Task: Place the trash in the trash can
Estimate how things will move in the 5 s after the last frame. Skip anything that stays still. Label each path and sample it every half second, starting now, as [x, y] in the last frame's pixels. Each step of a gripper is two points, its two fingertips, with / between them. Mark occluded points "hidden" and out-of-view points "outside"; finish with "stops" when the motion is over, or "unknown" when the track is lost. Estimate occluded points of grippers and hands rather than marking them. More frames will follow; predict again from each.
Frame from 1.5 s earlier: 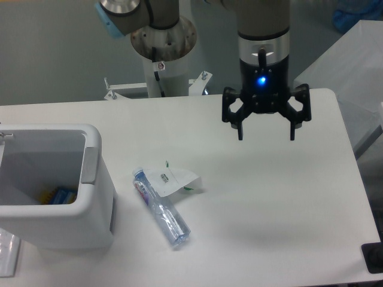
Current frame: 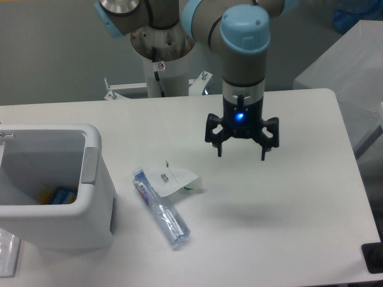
white plastic wrapper: [175, 181] [175, 181] [175, 181] [175, 181] [175, 181] [175, 177] [176, 173] [181, 172] [193, 171] [149, 160] [67, 146]
gripper: [262, 157]/[222, 155] [231, 164]/[198, 156] [227, 166]/[195, 172] [219, 166]/[191, 177] [204, 174]/[176, 185] [195, 179]/[171, 187] [187, 182]/[178, 185] [186, 183]/[186, 183] [217, 182]/[217, 182] [179, 150]/[179, 150] [64, 140]/[64, 140]

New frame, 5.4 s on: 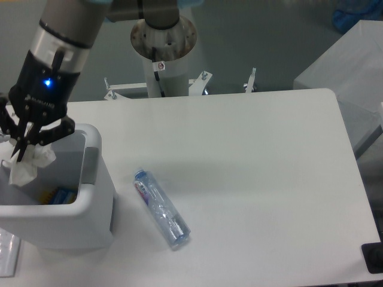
white plastic wrapper: [28, 161] [45, 196] [42, 196] stops
clear plastic bottle: [162, 208] [162, 208] [162, 208] [162, 208] [162, 208] [162, 208] [162, 208] [160, 208] [171, 204] [187, 199] [135, 174]
gripper: [16, 158]/[11, 157] [48, 168]/[2, 155] [128, 171]/[80, 170] [193, 184]/[160, 197] [198, 204]/[171, 220] [195, 222]/[167, 238] [194, 227]/[166, 243] [186, 230]/[168, 240] [187, 231]/[174, 238] [223, 225]/[207, 230] [164, 193]/[139, 192]

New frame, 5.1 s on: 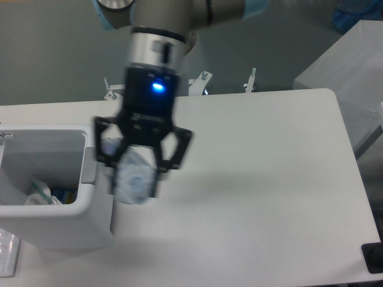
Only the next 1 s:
clear plastic bottle: [128, 171] [64, 163] [31, 167]
gripper: [149, 192]/[123, 190] [77, 187]/[49, 182] [43, 190]/[12, 183]

